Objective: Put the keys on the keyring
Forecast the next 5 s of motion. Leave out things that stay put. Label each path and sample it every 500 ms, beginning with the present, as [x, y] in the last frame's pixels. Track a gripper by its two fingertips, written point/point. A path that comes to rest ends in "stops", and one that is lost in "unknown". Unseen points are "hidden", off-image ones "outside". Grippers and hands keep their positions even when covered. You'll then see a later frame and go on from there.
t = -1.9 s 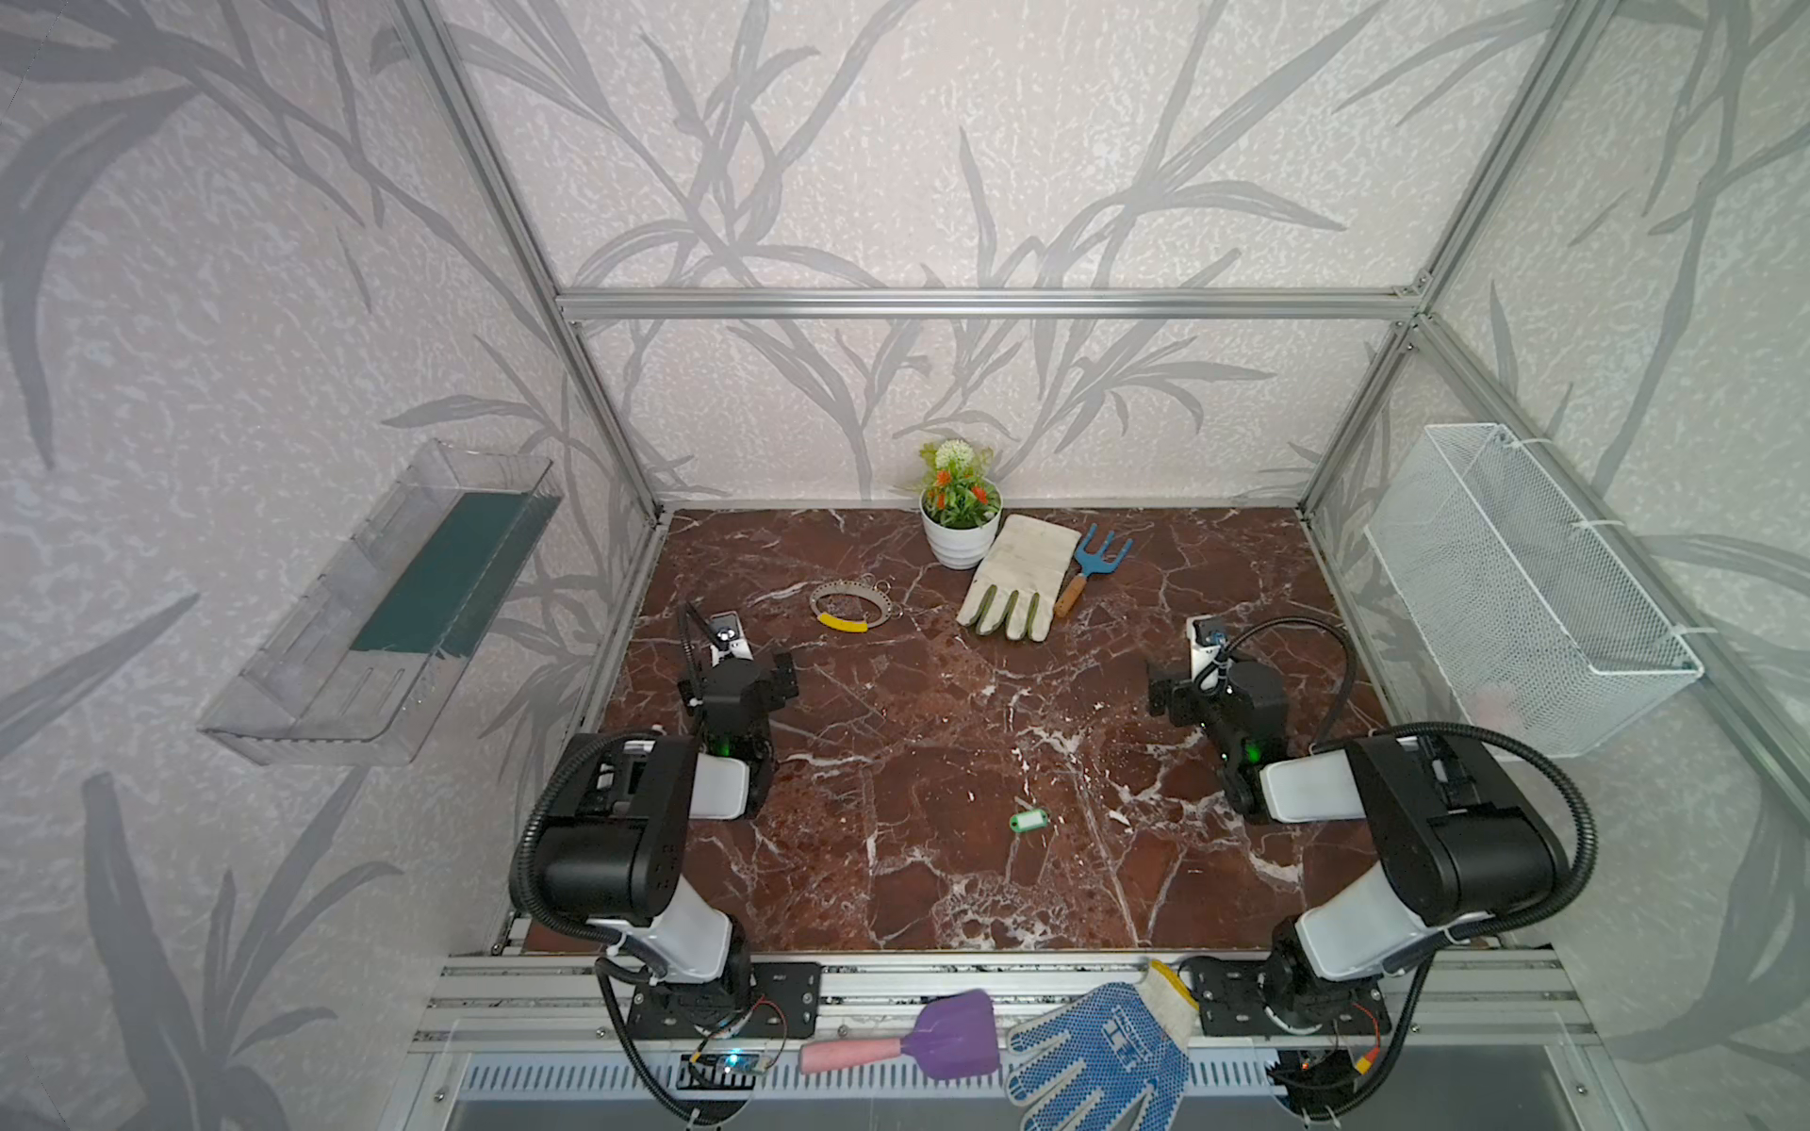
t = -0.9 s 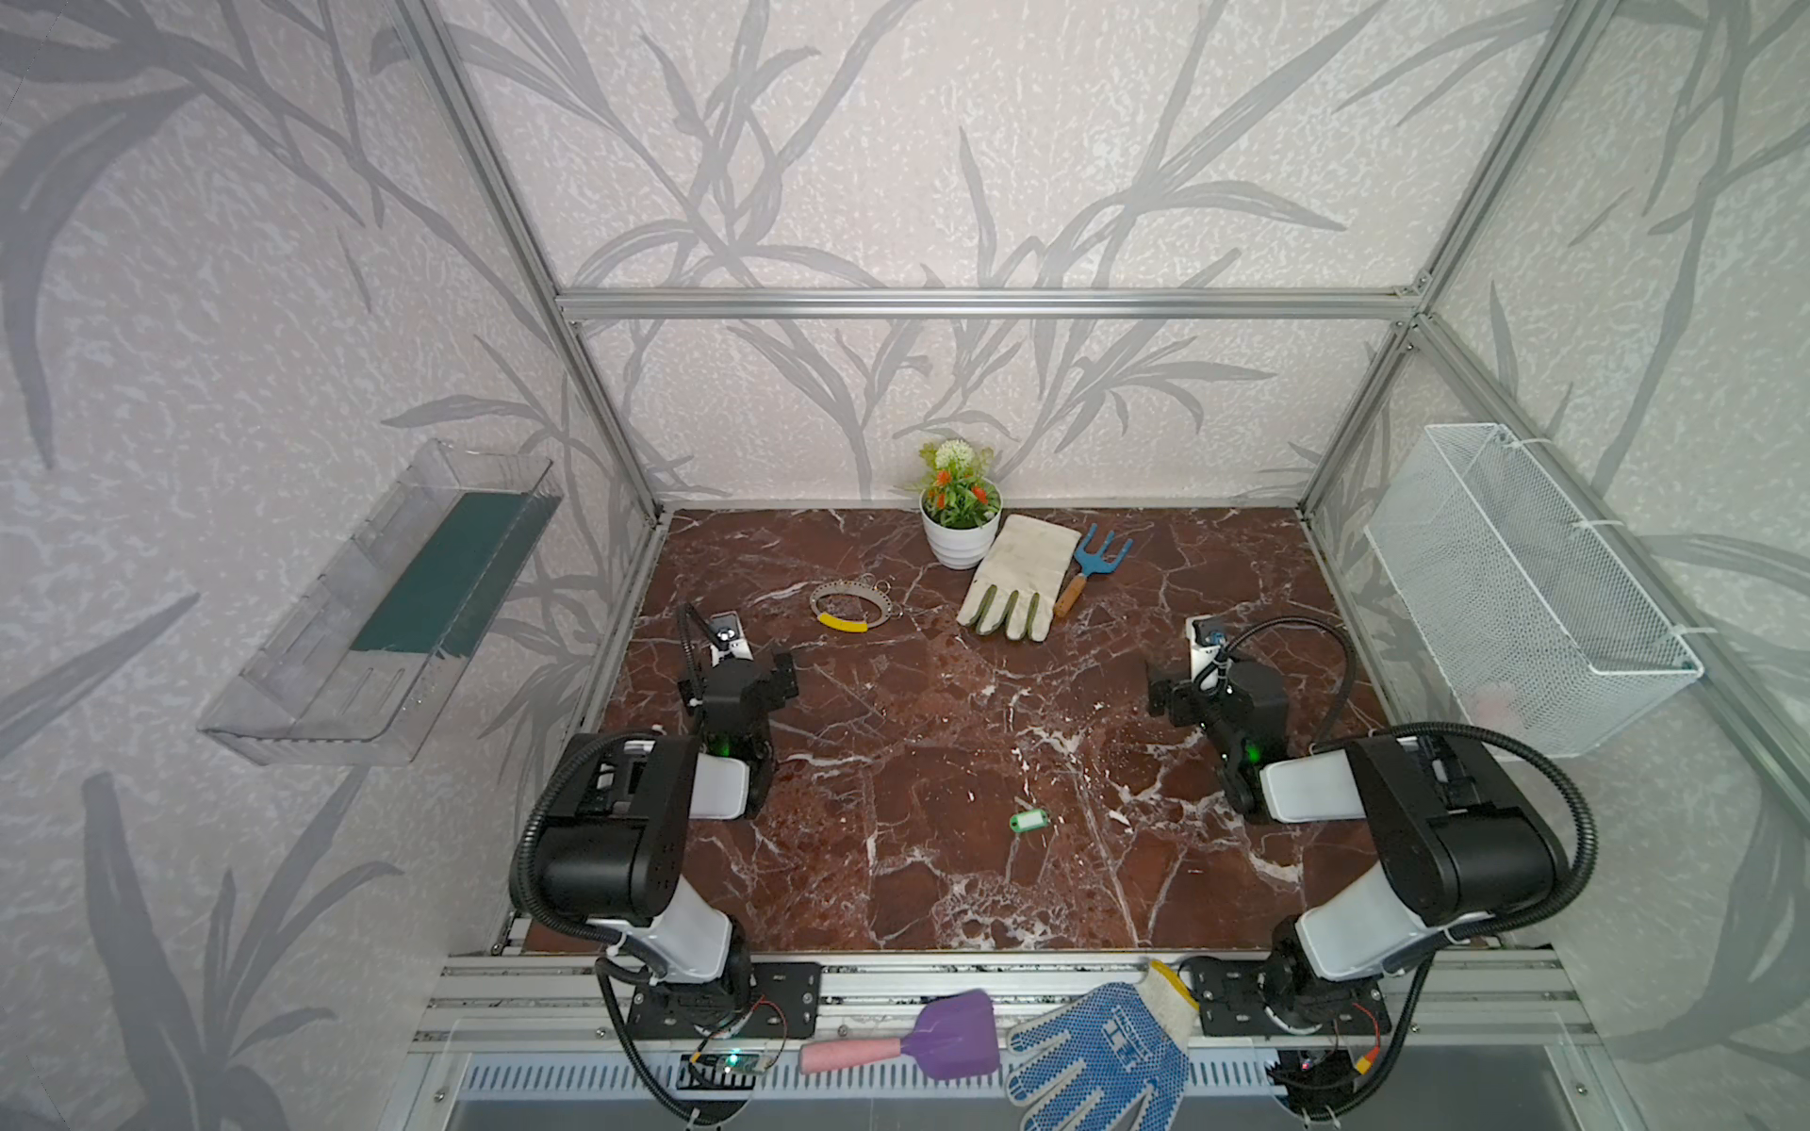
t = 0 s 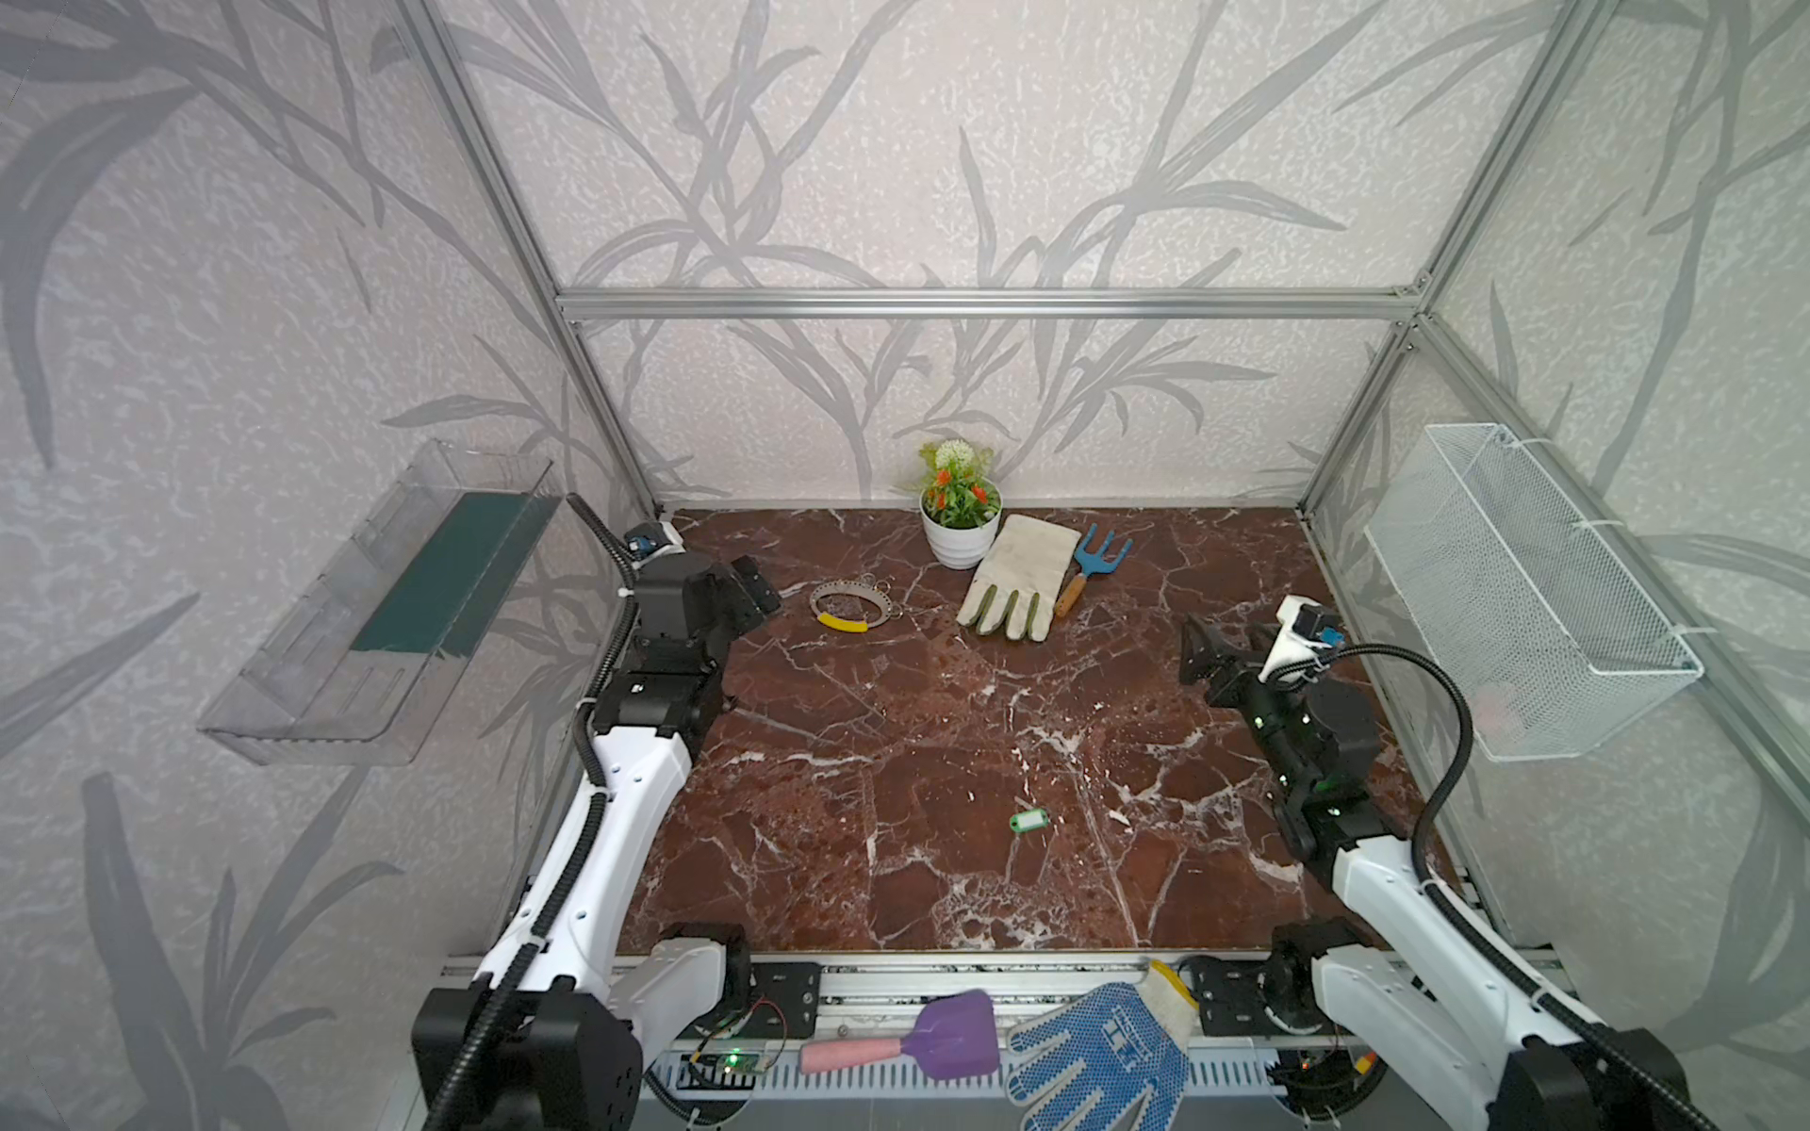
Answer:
metal keyring with yellow grip: [849, 605] [849, 605] [853, 605] [860, 610] [874, 628] hidden hidden hidden [902, 761] hidden hidden
left gripper: [741, 560]/[775, 602] [834, 622]/[857, 667] [863, 613]/[882, 628] [889, 614]/[907, 605] [909, 668]/[932, 660] [920, 749]/[942, 742] [912, 785]/[936, 776] [904, 793]/[929, 780] [902, 783]/[925, 763] [913, 783]/[937, 763] [924, 783]/[949, 763]
right gripper: [1182, 673]/[1188, 619] [1097, 749]/[1077, 698] [1093, 763]/[1071, 713] [1089, 775]/[1066, 724] [1088, 775]/[1063, 727] stops

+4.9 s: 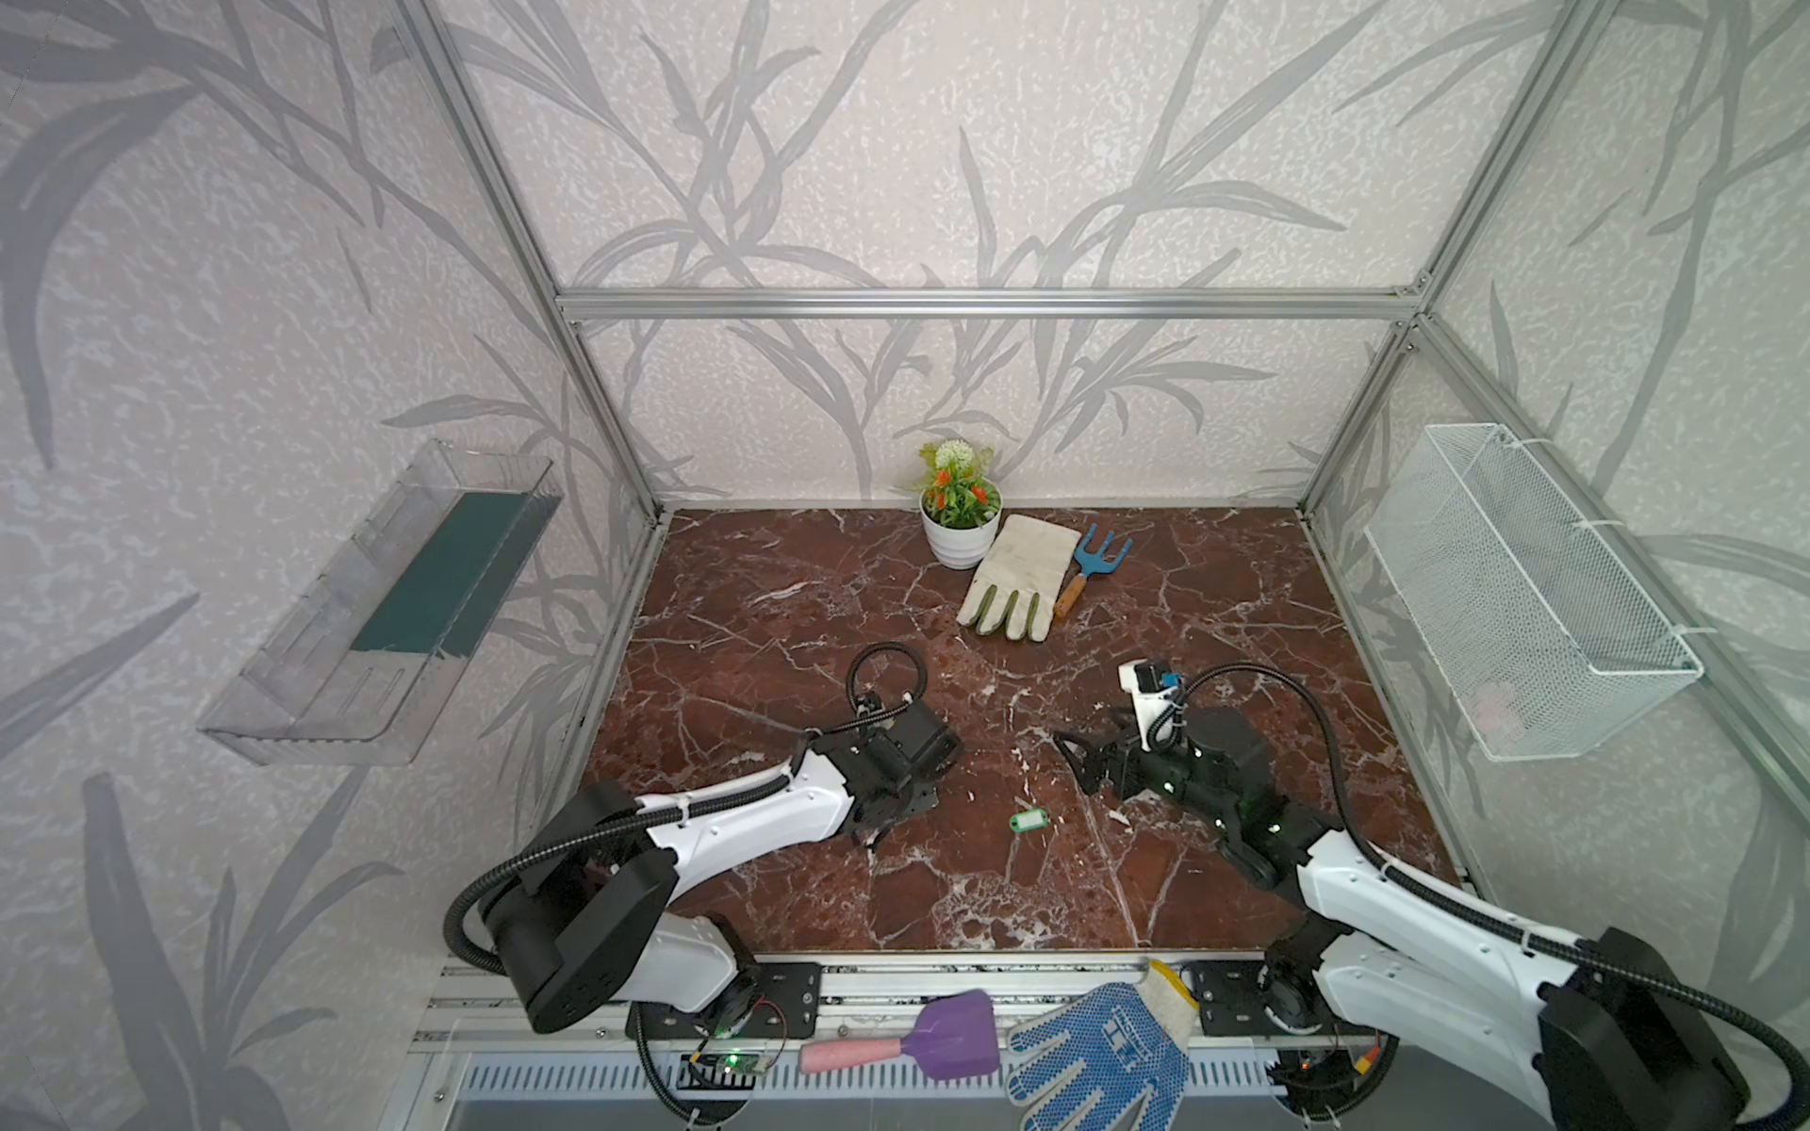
left gripper: [922, 783]/[947, 763] [930, 780]/[956, 761] [939, 778]/[964, 758] [947, 775]/[973, 755] [950, 765]/[976, 745] [953, 755]/[978, 735] [953, 732]/[978, 708] [964, 718]/[976, 698] [987, 701]/[996, 688] [989, 683]/[996, 671] [987, 664]/[993, 653]
right gripper: [1080, 783]/[1052, 732] [1080, 783]/[1052, 731] [1080, 783]/[1052, 730] [1080, 783]/[1052, 729] [1080, 783]/[1052, 731] [1080, 783]/[1052, 732] [1076, 772]/[1053, 730] [1041, 718]/[1044, 707] [1016, 706]/[1021, 697] [1030, 700]/[1035, 690] [1049, 696]/[1055, 684]

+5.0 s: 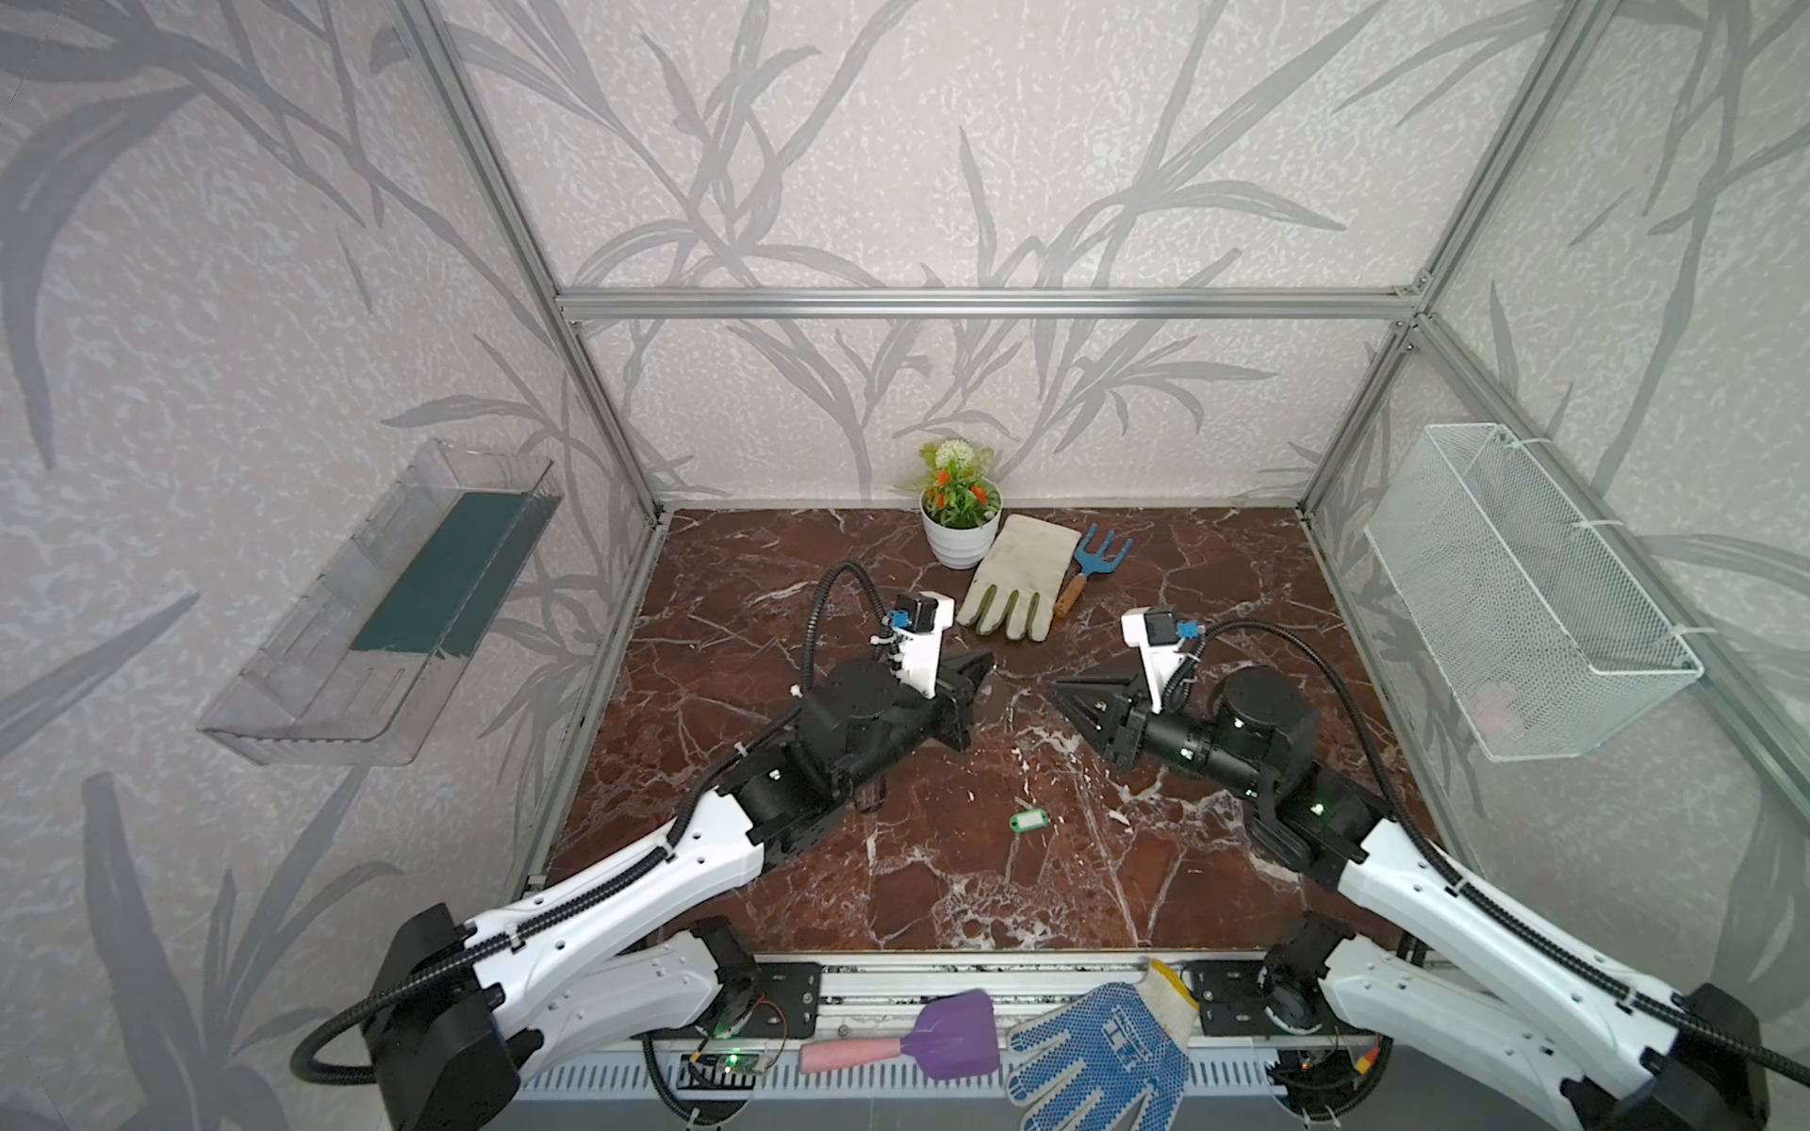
left gripper: [987, 664]/[993, 653] [998, 664]/[1004, 653] [1021, 670]/[1024, 659] [1016, 656]/[1021, 645] stops
right gripper: [1049, 696]/[1055, 684] [1075, 707]/[1083, 693] [1075, 713]/[1086, 698] [1046, 694]/[1055, 680] [1023, 658]/[1029, 646] [1025, 650]/[1031, 639] [1031, 653]/[1037, 641] stops

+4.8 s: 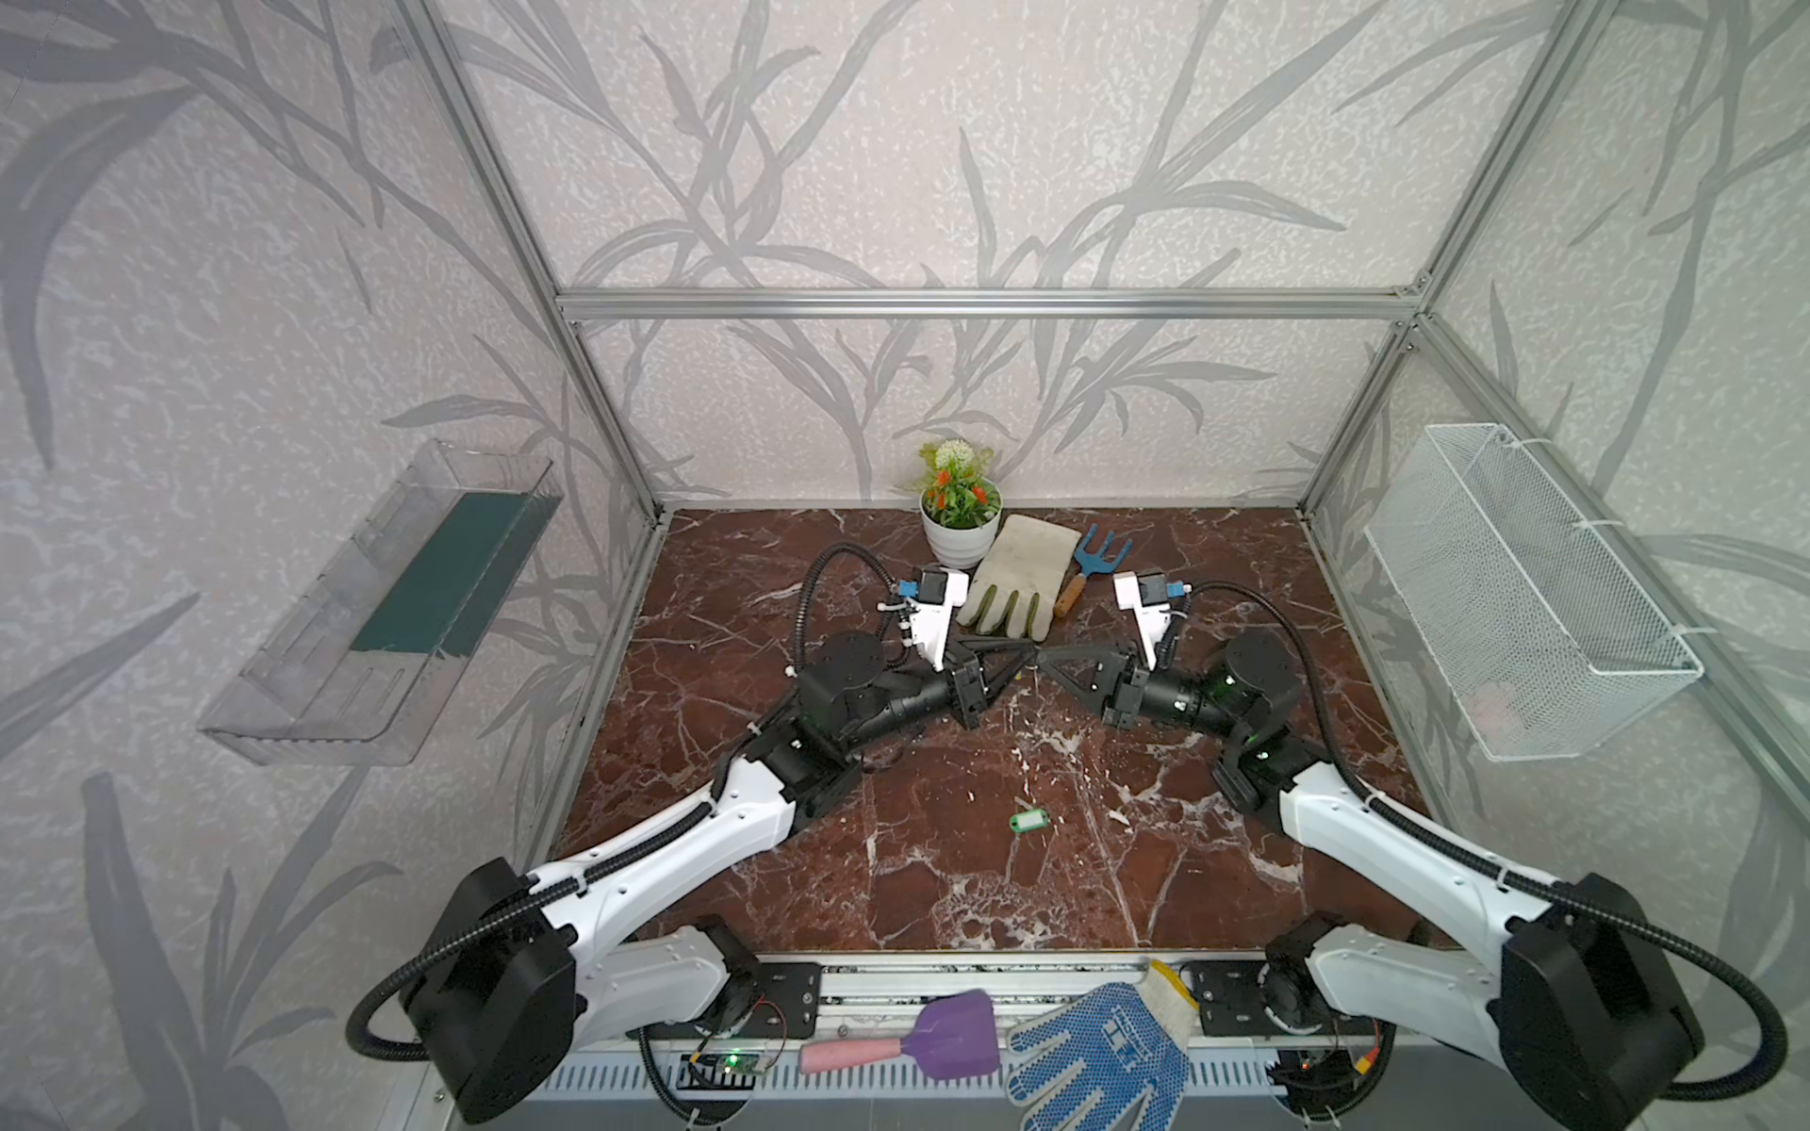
right gripper: [1038, 659]/[1041, 650] [1049, 659]/[1052, 650] [1052, 656]/[1055, 647] [1049, 656]/[1052, 647] [1049, 656]/[1052, 647] [1052, 658]/[1054, 647] [1054, 663]/[1057, 654] [1071, 674]/[1078, 663] [1057, 683]/[1063, 674] stops

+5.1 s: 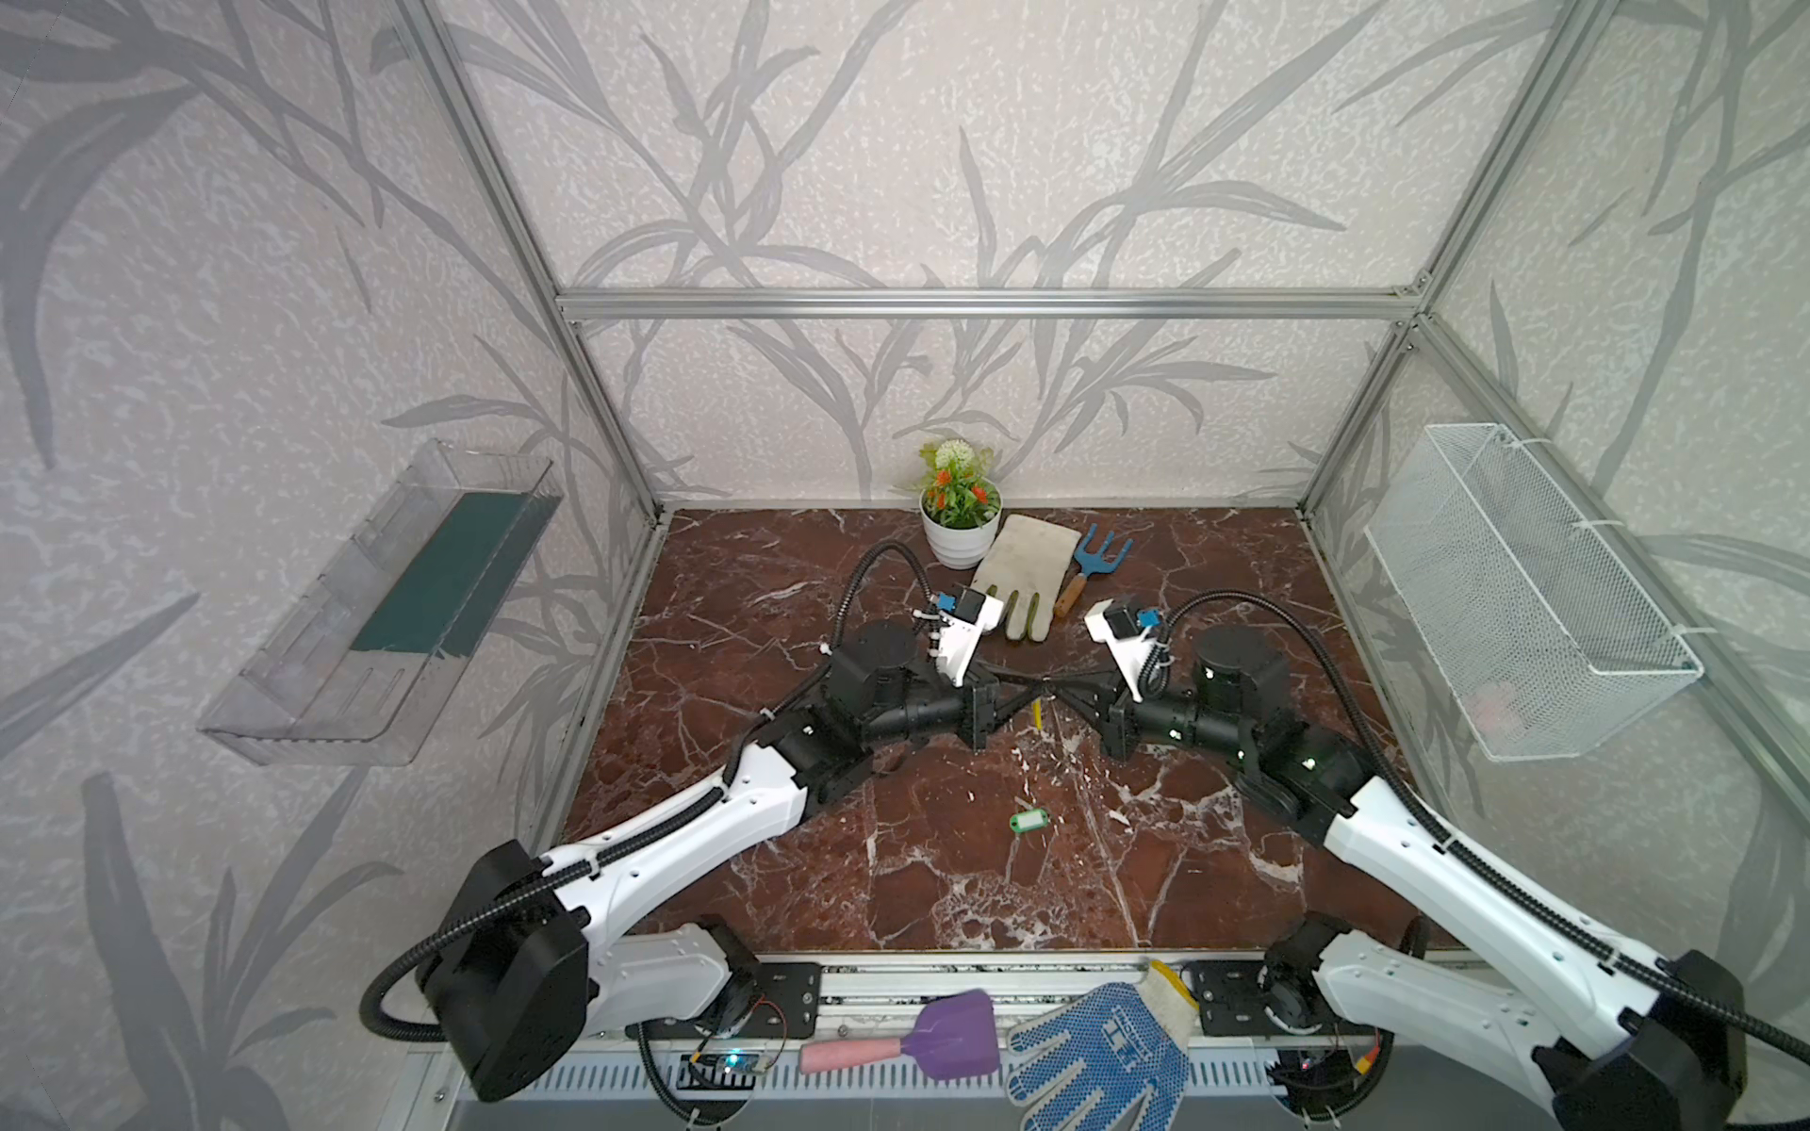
metal keyring with yellow grip: [1035, 710] [1041, 698] [1045, 693] [1054, 682] [1061, 684] [1065, 680] [1063, 681] [1058, 684] [1060, 682] [1054, 684] [1044, 685]
left gripper: [1044, 687]/[1044, 679] [1048, 682]/[1048, 674] [1045, 659]/[1045, 650] [1052, 649]/[1052, 637] [1062, 654]/[1062, 643] [1067, 657]/[1067, 646] [1071, 663]/[1071, 652] [1075, 670]/[1075, 659] [1077, 670]/[1077, 661] [1075, 666]/[1071, 655] [1061, 663]/[1058, 654]
right gripper: [1046, 687]/[1052, 679] [1052, 688]/[1057, 679] [1051, 683]/[1056, 675] [1059, 657]/[1062, 647] [1068, 658]/[1070, 647] [1075, 657]/[1078, 645] [1077, 660]/[1082, 647] [1077, 667]/[1086, 650] [1087, 677]/[1105, 655] [1098, 685]/[1131, 661] [1091, 680]/[1132, 658]

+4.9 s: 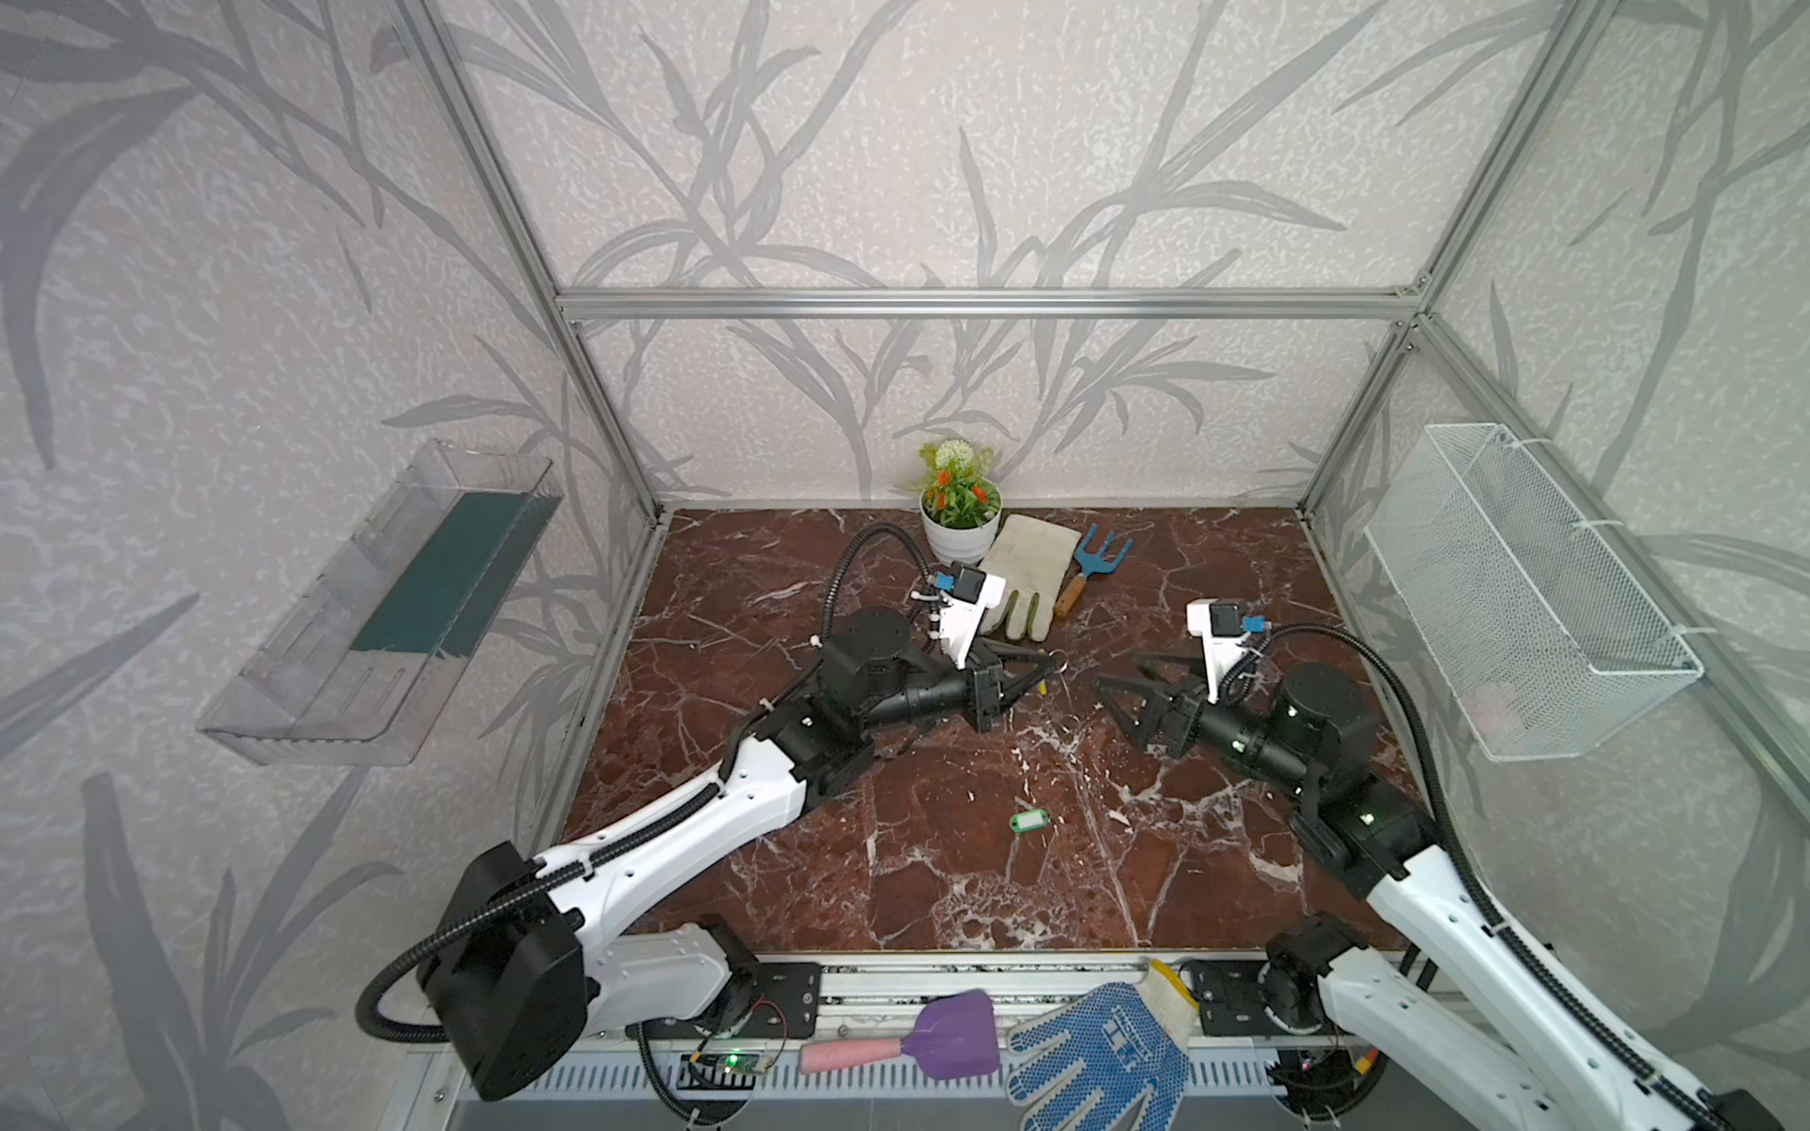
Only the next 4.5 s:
right gripper: [1095, 681]/[1134, 659] [1077, 673]/[1123, 656] [1066, 673]/[1089, 656] [1060, 673]/[1069, 662] [1058, 670]/[1063, 662] [1056, 670]/[1061, 662] [1068, 663]/[1074, 655] stops

